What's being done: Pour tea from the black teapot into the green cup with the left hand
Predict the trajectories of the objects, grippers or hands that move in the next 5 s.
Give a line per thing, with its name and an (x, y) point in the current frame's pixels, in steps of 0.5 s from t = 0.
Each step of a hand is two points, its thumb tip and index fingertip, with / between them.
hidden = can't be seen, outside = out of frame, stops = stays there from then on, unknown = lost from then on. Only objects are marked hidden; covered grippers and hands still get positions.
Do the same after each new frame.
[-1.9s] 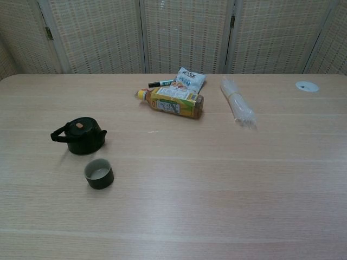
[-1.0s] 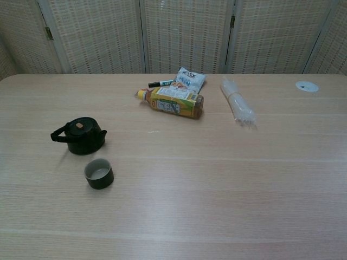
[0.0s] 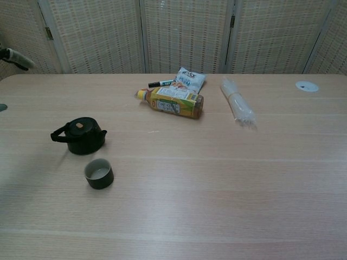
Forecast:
black teapot: (83, 136) (83, 136) (83, 136) (83, 136) (82, 132) (80, 130) stops
left robot hand: (6, 107)/(35, 67) (49, 131)/(83, 83) (68, 136)/(98, 92) (82, 141)/(108, 100) (75, 141)/(99, 103) (60, 142)/(86, 107) (51, 144)/(73, 118) (49, 147)/(68, 126) (47, 151)/(63, 131) (47, 157)/(62, 138) (48, 161)/(56, 145)

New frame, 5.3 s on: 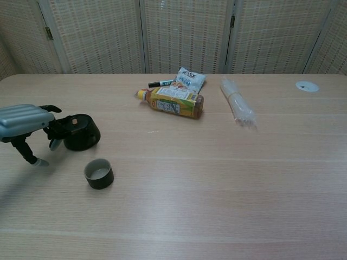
black teapot: (78, 132) (75, 134) (69, 133) (63, 134) (57, 130) (51, 129) (50, 131) (52, 128) (52, 124) (50, 127) (50, 133)
left robot hand: (48, 164)/(52, 149) (52, 158)/(35, 140) (55, 150)/(34, 127) (56, 140)/(32, 116) (50, 132)/(26, 106) (45, 130)/(20, 103) (50, 124)/(18, 104) (62, 107)/(20, 101) (63, 101)/(22, 95) (63, 105)/(22, 97) (65, 114)/(24, 105)

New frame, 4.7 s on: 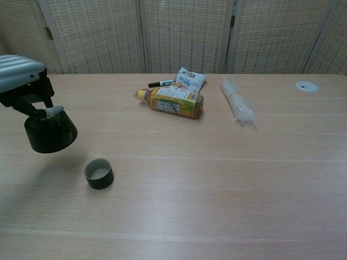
black teapot: (50, 128) (49, 135) (61, 134) (69, 132) (68, 131) (63, 128) (61, 126) (61, 126) (66, 132) (74, 136) (77, 125)
left robot hand: (63, 108)/(23, 99) (66, 118)/(25, 109) (79, 118)/(38, 109) (90, 119)/(51, 110) (91, 124)/(56, 116) (87, 126)/(54, 120) (85, 127)/(53, 122) (86, 127)/(54, 121) (90, 129)/(56, 122) (94, 125)/(56, 117) (90, 102)/(51, 97)

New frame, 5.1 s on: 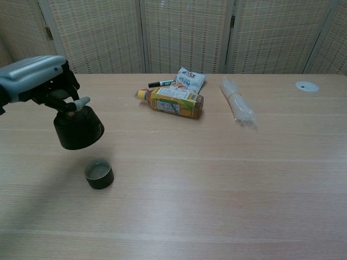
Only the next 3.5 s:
black teapot: (77, 124) (71, 121) (66, 120) (67, 125) (67, 129) (72, 129) stops
left robot hand: (89, 99)/(50, 94) (86, 87)/(48, 89) (82, 84)/(46, 89) (86, 95)/(49, 99) (89, 104)/(56, 112) (90, 102)/(73, 113) (77, 92)/(66, 92) (39, 77)/(31, 69)

